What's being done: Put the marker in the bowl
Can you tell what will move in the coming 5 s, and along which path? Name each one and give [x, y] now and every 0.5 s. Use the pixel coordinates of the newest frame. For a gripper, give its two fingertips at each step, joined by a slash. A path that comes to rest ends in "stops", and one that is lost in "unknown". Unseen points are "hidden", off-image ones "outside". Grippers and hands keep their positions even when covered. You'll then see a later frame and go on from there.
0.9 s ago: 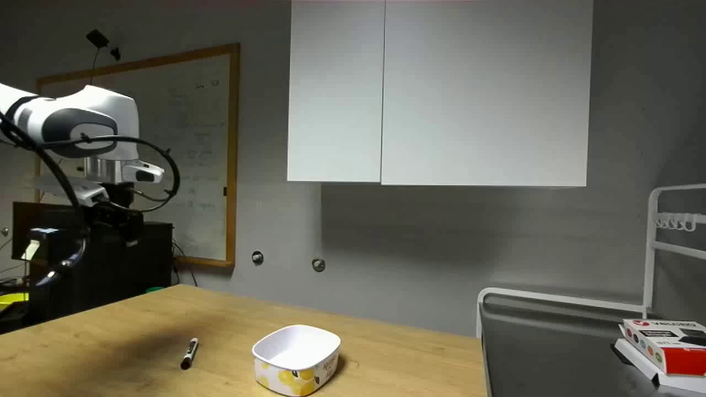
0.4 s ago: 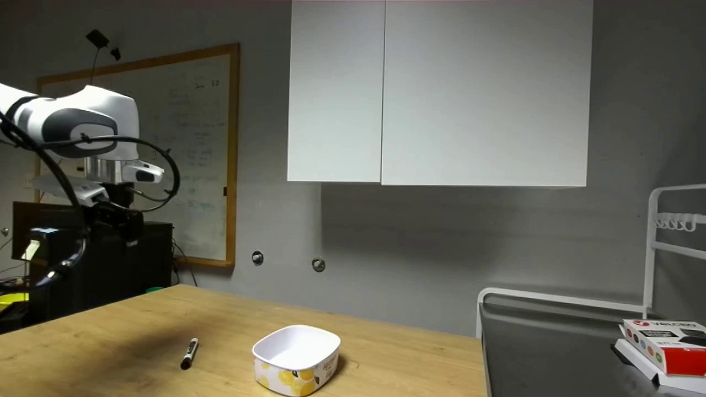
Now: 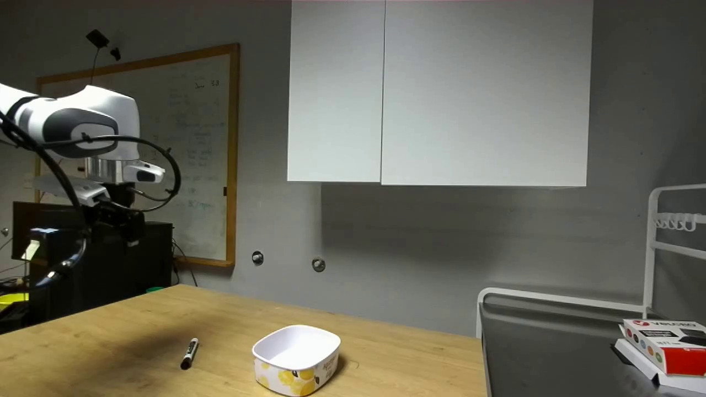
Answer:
black and white marker: [190, 353] [190, 353] [190, 353] [190, 353] [190, 353] [190, 353] [188, 351] [179, 342] [187, 308] [211, 286] [244, 274]
gripper: [129, 254]/[100, 243] [165, 265]/[134, 257] [178, 293]/[140, 286] [186, 324]/[148, 319] [209, 345]/[173, 340] [215, 355]/[181, 351] [201, 355]/[186, 353] [189, 342]/[182, 341] [198, 298]/[192, 297] [225, 277]/[221, 275] [257, 267]/[255, 265]

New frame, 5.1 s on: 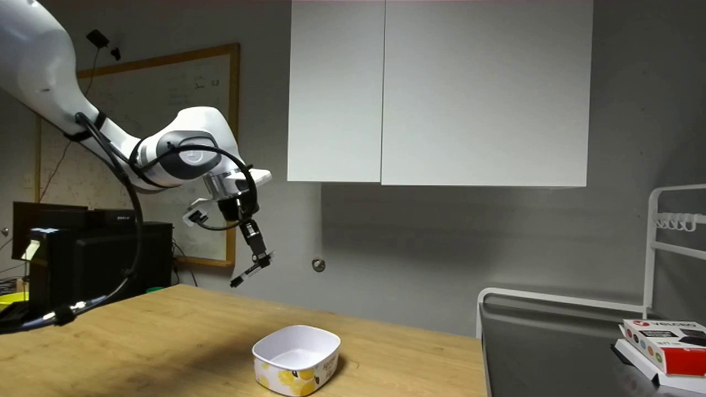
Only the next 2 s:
black and white marker: [253, 270] [284, 275] [279, 288] [266, 303] [282, 314]
gripper: [265, 266]/[264, 264] [296, 269]/[297, 266] [291, 284]/[295, 282] [271, 296]/[276, 295] [289, 309]/[293, 308]

